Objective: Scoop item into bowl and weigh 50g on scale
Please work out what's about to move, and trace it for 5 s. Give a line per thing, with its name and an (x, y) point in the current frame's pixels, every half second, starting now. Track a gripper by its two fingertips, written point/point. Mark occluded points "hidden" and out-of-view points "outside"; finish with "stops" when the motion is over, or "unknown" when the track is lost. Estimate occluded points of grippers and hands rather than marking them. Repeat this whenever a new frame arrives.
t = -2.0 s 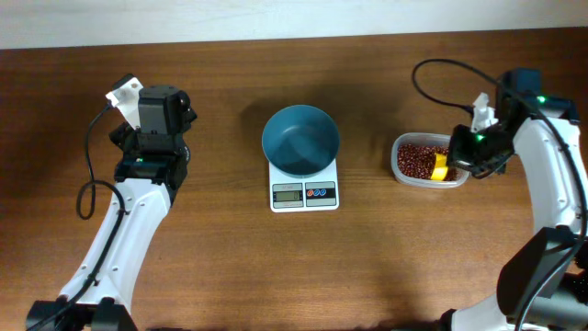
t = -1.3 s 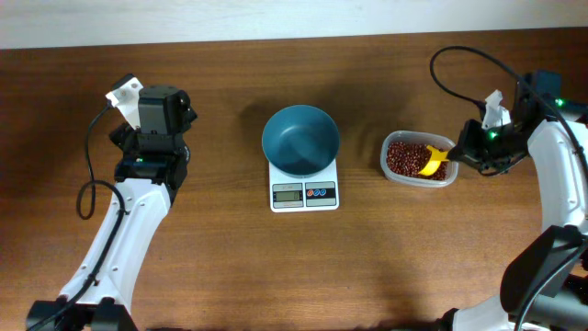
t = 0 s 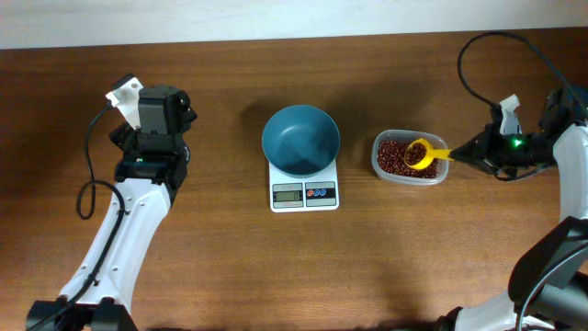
yellow scoop: (424, 154) (417, 150) (410, 146) (386, 145) (345, 144) (326, 139) (323, 132) (320, 132) (315, 125) hidden hidden
robot's left gripper: (129, 128)/(168, 99) (129, 128)/(168, 99) (129, 128)/(168, 99) (129, 130)/(168, 102) (130, 137)/(170, 109) (131, 145)/(171, 119) (131, 152)/(172, 126) stops
robot's right gripper: (456, 153)/(456, 153) (462, 154)/(462, 154) (455, 152)/(455, 152) (421, 151)/(421, 151) (381, 139)/(381, 139) (355, 143)/(355, 143) (345, 133)/(345, 133) (335, 136)/(335, 135) (335, 131)/(335, 131) (330, 130)/(330, 130) (372, 105)/(372, 105)

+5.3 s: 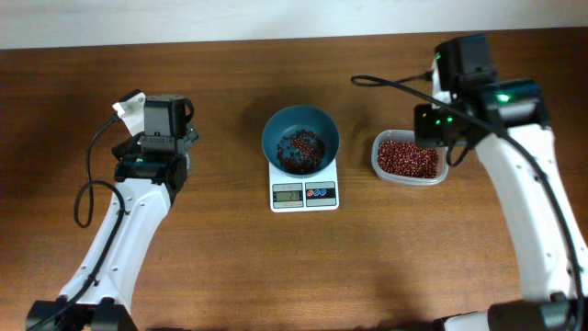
yellow scoop: hidden (415, 162) (403, 163) (411, 157) (411, 156) (412, 156) (399, 147) (384, 136) (363, 126) (334, 114) (332, 118)
robot's right gripper: (429, 132)/(430, 132) (416, 154)/(417, 154) (405, 156)/(406, 156) (424, 154)/(424, 154) (432, 152)/(432, 152) (438, 154)/(438, 154) (442, 150)/(442, 150) (442, 144)/(442, 144) (398, 129)/(398, 129) (367, 118)/(367, 118) (359, 120)/(359, 120)

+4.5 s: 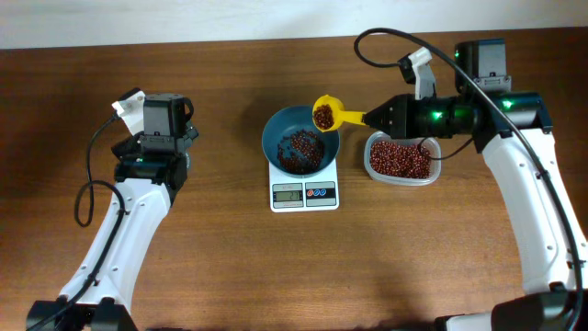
yellow scoop: (334, 114) (332, 118) (328, 124) (326, 128) (324, 129) (318, 129) (313, 128) (314, 122) (314, 116) hidden (406, 151)
robot's right gripper: (367, 118)/(367, 118) (359, 120)/(359, 120) (347, 127)/(348, 127) (340, 130)/(341, 130) (340, 133)/(341, 133) (332, 135)/(332, 135) (328, 137)/(328, 137) (328, 137)/(328, 137) (327, 125)/(327, 125) (412, 121)/(413, 121) (409, 141)/(409, 141)

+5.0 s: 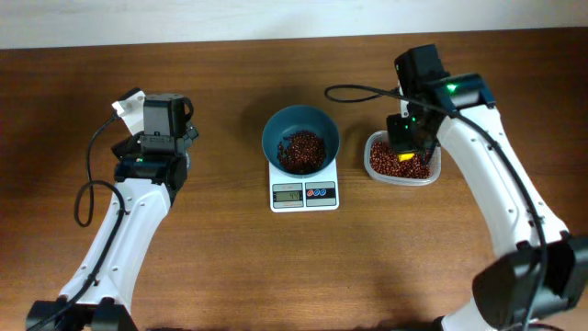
yellow scoop: (406, 151) (388, 156) (401, 153) (408, 148) (395, 138) (362, 124) (331, 127) (318, 124) (318, 120) (314, 124) (315, 125)
robot's right gripper: (409, 141)/(409, 141) (391, 147)/(391, 147) (409, 145)/(409, 145) (423, 142)/(423, 142) (426, 138)/(426, 138) (393, 119)/(393, 119) (346, 126)/(347, 126) (341, 121)/(341, 121) (335, 122)/(335, 122) stops

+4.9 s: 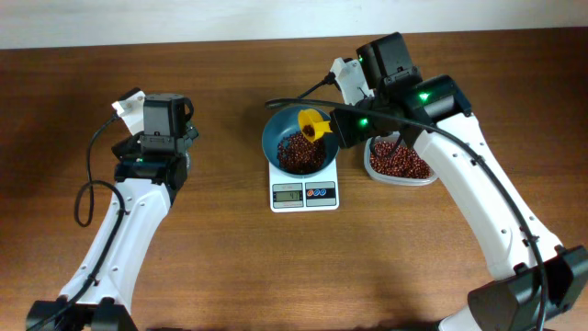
robot's left gripper: (131, 147)/(171, 121) (131, 147)/(171, 121) (131, 147)/(171, 121) (192, 103)/(235, 116) (201, 101)/(241, 122) (225, 131)/(248, 170) (211, 169)/(238, 208) (227, 172)/(253, 212) stops

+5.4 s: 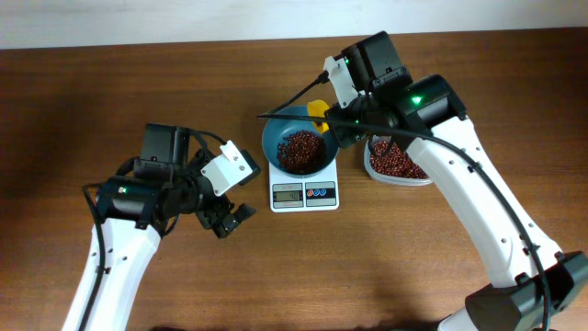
yellow scoop: (320, 116) (315, 117) (310, 118) (321, 112) (316, 117) (357, 117) (398, 118) (435, 127) (458, 171) (481, 215) (467, 252)
robot's left gripper: (227, 172)/(253, 212) (227, 172)/(253, 212) (227, 172)/(253, 212) (227, 172)/(253, 212) (227, 173)/(253, 212) (227, 173)/(253, 212) (227, 172)/(253, 212) (227, 173)/(253, 212) (227, 173)/(253, 212) (227, 173)/(253, 212) (216, 167)/(246, 209)
robot's right gripper: (335, 120)/(336, 120) (335, 119)/(335, 119) (324, 125)/(324, 125) (334, 122)/(334, 122) (330, 123)/(330, 123) (363, 110)/(363, 110) (429, 98)/(430, 98) (464, 122)/(464, 122) (494, 170)/(495, 170) (494, 249)/(494, 249) (475, 283)/(476, 283)

